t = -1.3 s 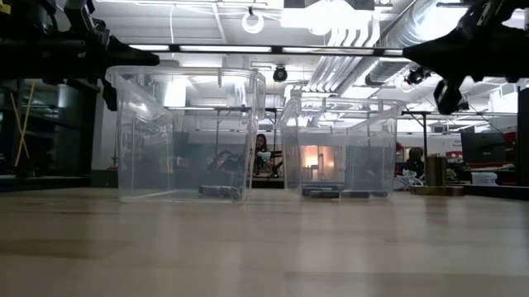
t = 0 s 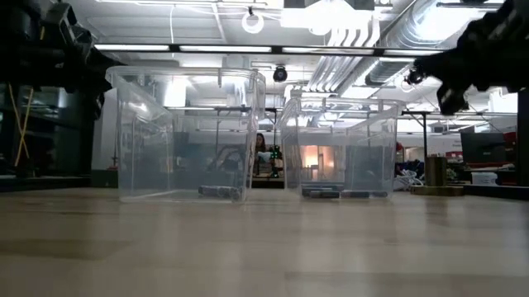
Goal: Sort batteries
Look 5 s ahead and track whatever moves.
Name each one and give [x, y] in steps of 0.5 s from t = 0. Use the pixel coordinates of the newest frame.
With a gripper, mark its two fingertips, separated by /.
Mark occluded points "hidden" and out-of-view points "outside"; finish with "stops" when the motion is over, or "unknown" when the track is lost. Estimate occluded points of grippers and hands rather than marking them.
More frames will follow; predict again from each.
robot's right gripper: [416, 64]/[416, 64] [414, 68]/[414, 68] [414, 78]/[414, 78] stops

